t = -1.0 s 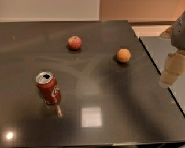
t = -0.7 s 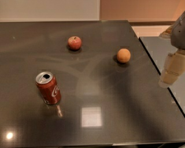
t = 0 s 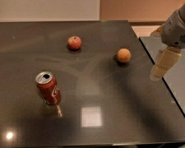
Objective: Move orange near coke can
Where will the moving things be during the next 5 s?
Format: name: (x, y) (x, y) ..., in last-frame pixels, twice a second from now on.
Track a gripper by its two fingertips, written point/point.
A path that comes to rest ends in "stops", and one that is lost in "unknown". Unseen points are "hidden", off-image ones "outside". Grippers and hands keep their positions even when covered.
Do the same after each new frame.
orange: (124, 55) (124, 55) (124, 55) (124, 55) (124, 55) (124, 55) (124, 55) (123, 56) (121, 55) (115, 55) (103, 62)
robot gripper: (154, 79)/(151, 35) (149, 75)/(147, 35) (140, 69)/(140, 34) (131, 63)/(134, 35) (127, 63)/(130, 38) (125, 65)/(128, 42) (123, 66)/(125, 47) (122, 64)/(123, 50) (120, 62)/(120, 50) (115, 63)/(114, 50) (104, 70)/(102, 55)

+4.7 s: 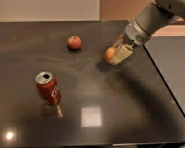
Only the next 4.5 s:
orange: (113, 55) (99, 66) (86, 77) (79, 82) (76, 84) (75, 84) (73, 84) (72, 85) (70, 85) (70, 86)
robot gripper: (113, 63)/(112, 49) (100, 74)/(98, 59) (88, 86)/(84, 69) (80, 91)/(77, 74) (78, 92)/(74, 75) (77, 93)/(73, 75) (75, 93)/(71, 75) (74, 93)/(70, 76) (73, 94)/(68, 77) (72, 94)/(67, 77)

